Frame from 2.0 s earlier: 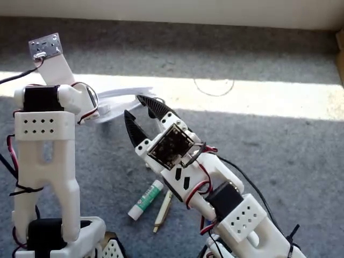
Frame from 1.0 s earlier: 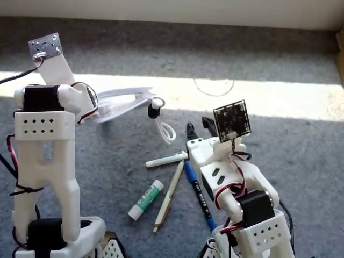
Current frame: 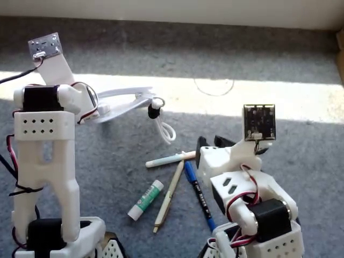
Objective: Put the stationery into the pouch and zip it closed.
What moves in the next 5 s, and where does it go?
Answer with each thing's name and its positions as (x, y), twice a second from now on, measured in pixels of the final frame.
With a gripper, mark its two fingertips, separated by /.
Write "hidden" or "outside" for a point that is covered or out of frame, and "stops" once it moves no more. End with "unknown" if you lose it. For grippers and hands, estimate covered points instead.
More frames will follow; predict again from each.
cream ballpoint pen: (169, 196) (169, 196) (169, 196) (169, 196) (169, 196) (169, 196) (169, 196) (169, 196) (168, 198) (168, 202) (167, 205)
right gripper: (202, 137)/(216, 136) (199, 133)/(214, 133) (197, 129)/(212, 130) (198, 134)/(213, 137) (199, 138)/(215, 144) (201, 142)/(216, 149) (202, 144)/(216, 152) (203, 146)/(216, 155) (205, 148)/(216, 157) (206, 149)/(214, 158) (204, 146)/(211, 154)

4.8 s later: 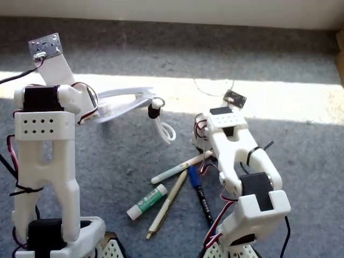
pastel gradient pen: (183, 167) (180, 159) (178, 150) (177, 141) (177, 132) (181, 127) (177, 118) (170, 107) (161, 94) (139, 77) (135, 67)
right gripper: (206, 150)/(213, 159) (201, 139)/(208, 147) (196, 128)/(203, 135) (192, 117)/(199, 123) (190, 105)/(198, 110) (189, 98)/(198, 101) (183, 87)/(193, 89) (175, 74)/(187, 75) (163, 61)/(177, 60) (135, 48)/(151, 44) (134, 37)/(150, 33)

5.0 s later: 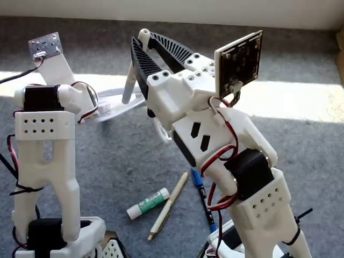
pastel gradient pen: (135, 67) (126, 80) (122, 96) (124, 102) (121, 106) (111, 110) stops
right gripper: (134, 37)/(150, 33) (117, 57)/(130, 51) (109, 80)/(120, 72) (112, 87)/(121, 79) (114, 92)/(126, 81) (120, 96)/(142, 73) (131, 131)/(149, 108) (124, 176)/(136, 153) (128, 202)/(137, 179) (121, 210)/(128, 186) (126, 215)/(136, 193)

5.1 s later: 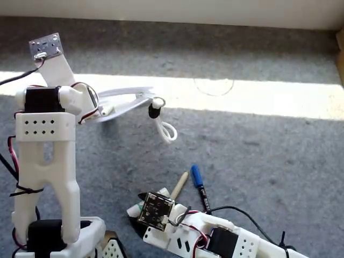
right gripper: (128, 216)/(138, 195) (132, 217)/(142, 197) (133, 226)/(140, 203) (133, 235)/(137, 209) (142, 221)/(149, 194) (154, 203)/(169, 176) (158, 201)/(175, 175) (159, 200)/(177, 173) (158, 205)/(169, 176) (154, 212)/(158, 180) (154, 214)/(155, 183)

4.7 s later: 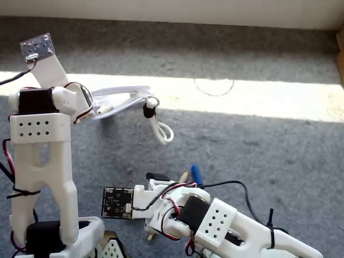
green and white glue stick: hidden hidden (149, 206) (162, 201) (175, 185) hidden hidden hidden hidden hidden hidden
cream ballpoint pen: (168, 206) (172, 208) (176, 210) (185, 213) (196, 212) stops
right gripper: (153, 214)/(154, 181) (155, 214)/(156, 184) (157, 214)/(158, 187) (170, 209)/(171, 186) (181, 193)/(186, 174) (171, 196)/(178, 172) (164, 191)/(169, 171) (164, 189)/(167, 177) (164, 189)/(167, 177) (160, 183)/(166, 172) (156, 177)/(166, 167)

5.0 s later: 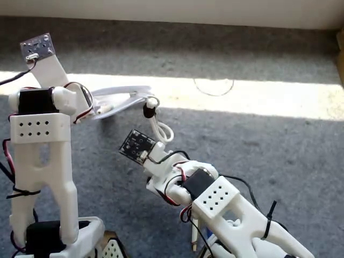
green and white glue stick: hidden hidden (155, 140) (146, 126) (139, 107) (127, 92) (119, 86) (121, 84) (123, 87) (123, 90) (123, 95)
right gripper: (156, 177)/(166, 167) (149, 160)/(161, 150) (142, 142)/(157, 132) (129, 119)/(146, 108) (121, 99)/(138, 87) (109, 87)/(125, 74) (103, 79)/(120, 69) (107, 75)/(126, 67) (114, 75)/(131, 64) (115, 79)/(132, 66) (118, 85)/(136, 71)

